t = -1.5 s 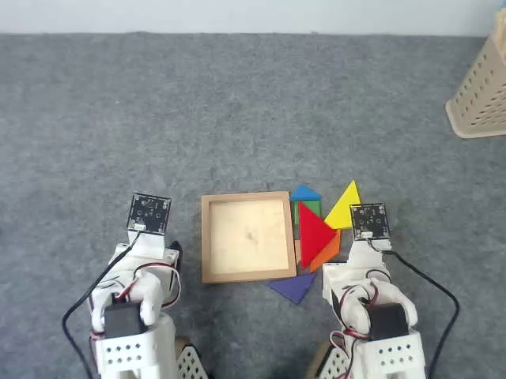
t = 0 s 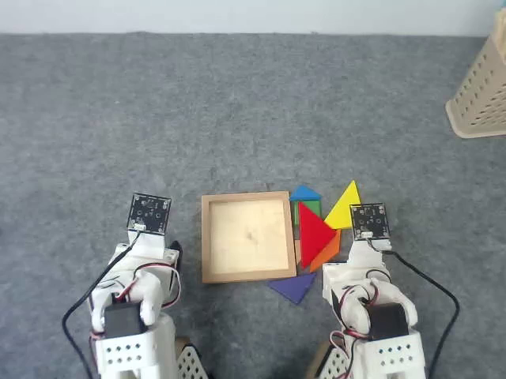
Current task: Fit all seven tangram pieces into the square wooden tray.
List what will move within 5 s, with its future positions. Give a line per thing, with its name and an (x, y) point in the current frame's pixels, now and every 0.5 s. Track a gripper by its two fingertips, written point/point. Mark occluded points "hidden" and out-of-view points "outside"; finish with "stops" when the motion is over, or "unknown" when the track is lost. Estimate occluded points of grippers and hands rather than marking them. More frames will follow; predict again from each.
large red triangle: (314, 234) (314, 234) (314, 234) (314, 234) (314, 234) (314, 234) (314, 234) (316, 234) (318, 235) (320, 236) (324, 239)
right gripper: (353, 238)/(360, 237) (353, 238)/(360, 237) (353, 238)/(360, 237) (353, 232)/(359, 231) (364, 220)/(371, 221) (357, 206)/(363, 207) (336, 192)/(342, 191) (325, 196)/(332, 195) (317, 204)/(324, 203) (309, 213)/(315, 212) (325, 207)/(331, 206)

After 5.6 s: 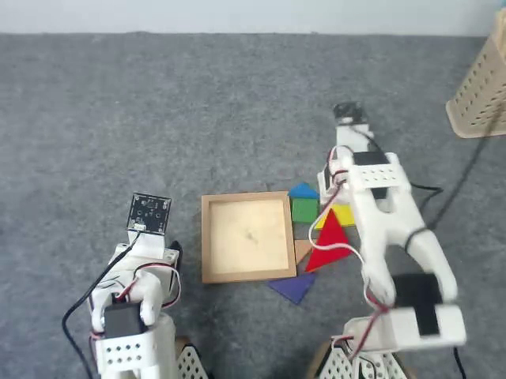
large yellow triangle: (345, 210) (345, 210) (345, 210) (345, 210) (345, 210) (345, 210) (345, 210) hidden (345, 210) (346, 207) (358, 201)
large red triangle: (329, 243) (329, 243) (327, 240) (321, 217) (318, 201) (317, 201) (313, 203) (313, 216) (315, 223) stops
small blue triangle: (304, 192) (304, 192) (304, 192) (299, 189) (295, 186) hidden (295, 186) stops
right gripper: (343, 201)/(349, 200) (331, 232)/(338, 230) (330, 230)/(337, 227) (323, 206)/(329, 203) (313, 191)/(319, 189) (305, 195)/(312, 193) (307, 193)/(313, 192) (310, 194)/(316, 192) (337, 199)/(343, 198) (350, 202)/(356, 201) (359, 197)/(366, 197)

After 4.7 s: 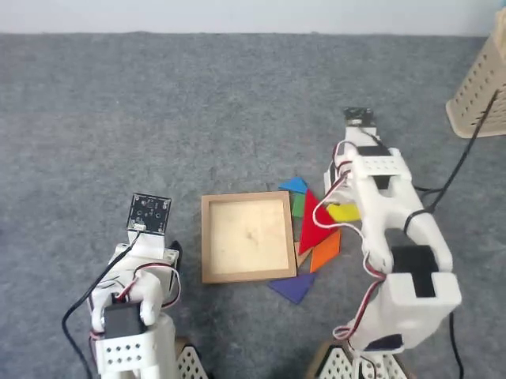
large yellow triangle: (347, 205) (366, 198) (364, 195) (362, 198) (361, 201) (361, 202) (356, 199) (351, 195) (350, 196) (353, 196) (357, 195)
right gripper: (347, 203)/(353, 202) (367, 193)/(374, 193) (357, 191)/(368, 190) (355, 194)/(372, 194) (354, 199)/(374, 199) (354, 202)/(374, 202) (351, 194)/(370, 191) (347, 183)/(364, 177) (338, 198)/(357, 192) (338, 202)/(358, 197) (344, 194)/(363, 191)

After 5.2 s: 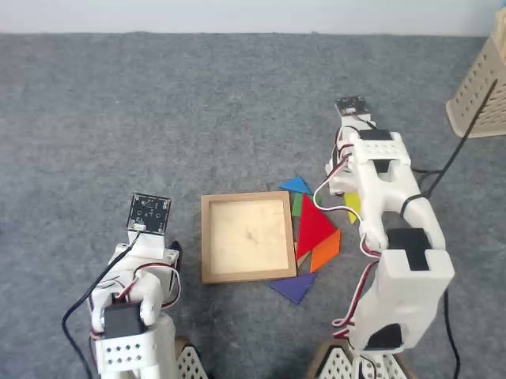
right gripper: (345, 192)/(364, 188) (345, 189)/(365, 185) (345, 193)/(364, 187) (346, 193)/(365, 187) (348, 197)/(367, 192) (347, 204)/(367, 200) (347, 199)/(367, 194) (346, 192)/(365, 186) (345, 190)/(364, 184) stops

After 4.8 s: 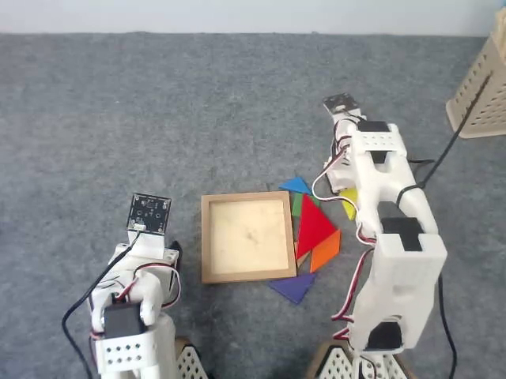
large yellow triangle: (353, 189) (351, 186) (350, 184) (309, 180) (281, 192) (257, 211) (254, 226) (241, 235) (240, 235) (228, 235) (223, 235)
right gripper: (343, 189)/(362, 183) (345, 189)/(359, 186) (348, 190)/(356, 189) (307, 187)/(315, 185) (280, 194)/(288, 191) (257, 205)/(266, 201) (254, 219)/(266, 213) (242, 233)/(254, 225) (258, 237)/(269, 229) (236, 244)/(245, 235) (233, 248)/(240, 238)

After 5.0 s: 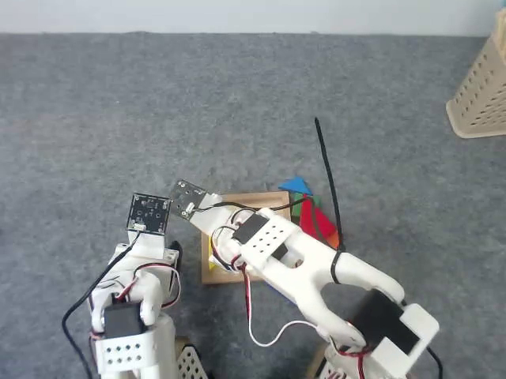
large red triangle: (313, 227) (313, 227) (317, 225) (325, 227) (326, 238) (330, 245) (330, 244) (334, 237) (336, 227) stops
orange parallelogram: (326, 250) (326, 250) (326, 251) (328, 257) (330, 264) stops
right gripper: (233, 248)/(240, 238) (265, 224)/(275, 217) (297, 206)/(309, 201) (315, 209)/(327, 205) (324, 207)/(336, 203) (338, 199)/(349, 196) (328, 230)/(339, 225) (341, 229)/(352, 224) (346, 206)/(357, 202) (333, 218)/(344, 214) (327, 225)/(339, 221)

